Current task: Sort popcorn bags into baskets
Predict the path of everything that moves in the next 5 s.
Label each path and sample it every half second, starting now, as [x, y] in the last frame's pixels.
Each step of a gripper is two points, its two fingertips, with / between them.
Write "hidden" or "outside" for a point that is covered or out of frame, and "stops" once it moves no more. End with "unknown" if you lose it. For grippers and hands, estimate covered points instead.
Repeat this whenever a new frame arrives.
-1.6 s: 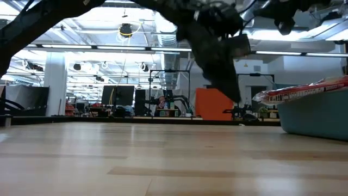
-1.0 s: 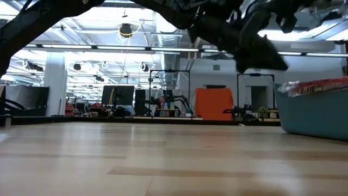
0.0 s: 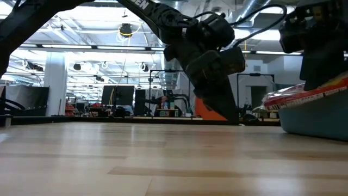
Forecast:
red popcorn bag: [312, 94] [270, 115] [235, 131] [231, 131] [230, 131] [229, 131] [228, 126] [252, 88] [287, 58] [330, 49] [341, 68]
robot's left gripper: [238, 121]/[238, 121] [272, 98]/[272, 98] [261, 60]/[261, 60] [141, 7]/[141, 7] [103, 24]/[103, 24] [96, 45]/[96, 44] [95, 48]/[95, 48] [96, 48]/[96, 48] [96, 48]/[96, 48] [98, 49]/[98, 49] [100, 50]/[100, 50]
robot's right gripper: [303, 80]/[308, 91] [303, 59]/[310, 67] [280, 32]/[285, 47] [230, 44]/[236, 57] [218, 73]/[217, 79] [223, 137]/[216, 133] [218, 138]/[217, 136] [222, 103]/[222, 103] [265, 42]/[266, 42] [334, 42]/[335, 42] outside

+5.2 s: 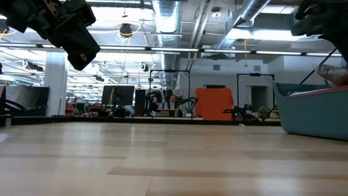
robot's left gripper: [100, 50]/[100, 50] [99, 28]/[99, 28] outside outside [93, 38]/[93, 38] [91, 60]/[91, 60] [98, 70]/[98, 70] [92, 86]/[92, 86] [95, 51]/[95, 51] [94, 60]/[94, 60] [92, 59]/[92, 59]
robot's right gripper: outside [280, 43]/[291, 46] outside/[237, 3] outside/[233, 3] [259, 9]/[257, 21] [269, 30]/[265, 42] [267, 47]/[264, 56] [267, 54]/[265, 62] stops

